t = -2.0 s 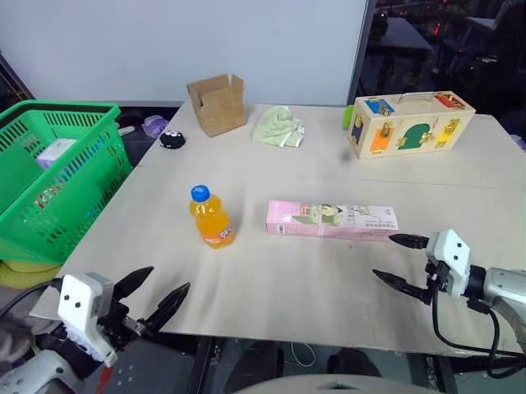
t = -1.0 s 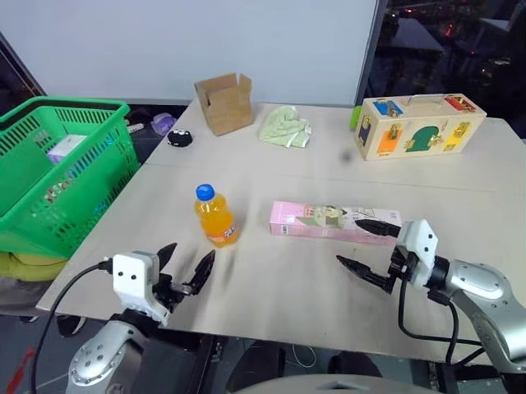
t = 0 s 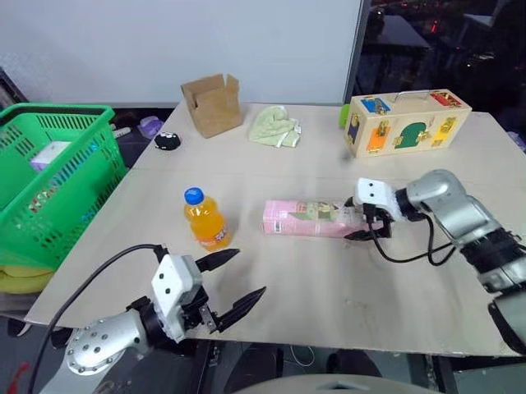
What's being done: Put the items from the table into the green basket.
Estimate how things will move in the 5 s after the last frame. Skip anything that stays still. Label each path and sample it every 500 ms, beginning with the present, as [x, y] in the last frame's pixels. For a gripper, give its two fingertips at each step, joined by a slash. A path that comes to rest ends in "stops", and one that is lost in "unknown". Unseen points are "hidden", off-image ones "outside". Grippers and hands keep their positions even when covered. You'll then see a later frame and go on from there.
long pink carton: [327, 219] [337, 202] [338, 201] [329, 205] [303, 215] [277, 224] [222, 233] [130, 239] [47, 209] [25, 154] [12, 141]
orange soda bottle: [206, 222] [217, 216] [215, 216] [207, 219] [205, 221] [202, 222] [219, 217] [262, 205] [295, 197] [264, 199] [231, 204]
left gripper: [240, 250]/[266, 286] [252, 247]/[283, 288] [260, 224]/[294, 258] [251, 212]/[277, 224] [255, 216]/[278, 223] [260, 219]/[279, 222] [218, 225]/[238, 228] [127, 232]/[148, 232] [30, 213]/[49, 209] outside outside
right gripper: [344, 204]/[344, 237] [350, 197]/[348, 226] [351, 199]/[347, 221] [346, 216]/[337, 235] [334, 218]/[327, 244] [323, 219]/[317, 253] [311, 207]/[303, 245] [282, 178]/[271, 219] [257, 140]/[240, 181] [253, 112]/[225, 149] [249, 94]/[215, 130]

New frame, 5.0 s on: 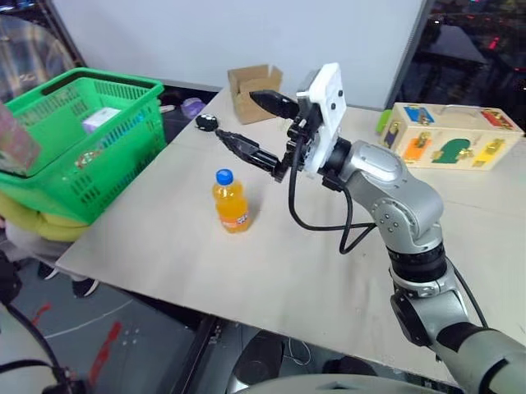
long pink carton: [12, 141] [3, 182] [5, 187] hidden hidden hidden [7, 181] [69, 138] [88, 128] [73, 130] [39, 140]
orange soda bottle: [231, 204] [202, 214] [196, 218] [181, 226] [178, 227] [178, 229] [131, 253] [25, 215] hidden hidden [5, 154]
left gripper: outside [2, 89]/[30, 90] [153, 199]/[184, 218] [174, 206]/[210, 218] [173, 207]/[210, 218] [171, 208]/[201, 214] [128, 228]/[155, 231] [7, 182]/[30, 177] outside outside [0, 117]/[7, 112]
right gripper: [249, 94]/[215, 130] [255, 111]/[228, 155] [298, 160]/[281, 202] [306, 168]/[291, 212] [307, 189]/[300, 236] [306, 193]/[300, 240] [277, 187]/[274, 235] [233, 160]/[219, 204] [200, 130]/[173, 171] [207, 117]/[175, 154] [214, 118]/[182, 157]

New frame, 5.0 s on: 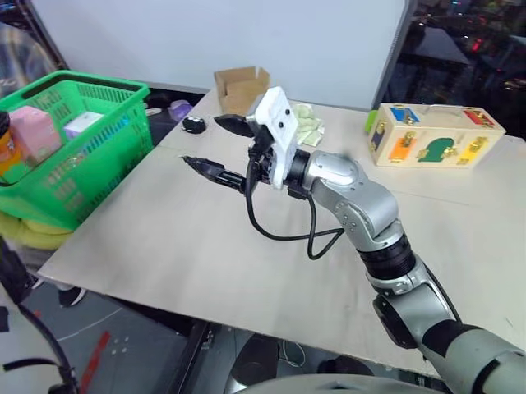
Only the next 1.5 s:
long pink carton: [39, 140] [20, 147] [21, 150] [27, 154]
left gripper: [0, 117]/[7, 112] outside [86, 182]/[127, 193] [205, 215]/[238, 230]
right gripper: [214, 118]/[182, 157] [231, 125]/[201, 162] [255, 145]/[231, 183] [332, 175]/[311, 204]

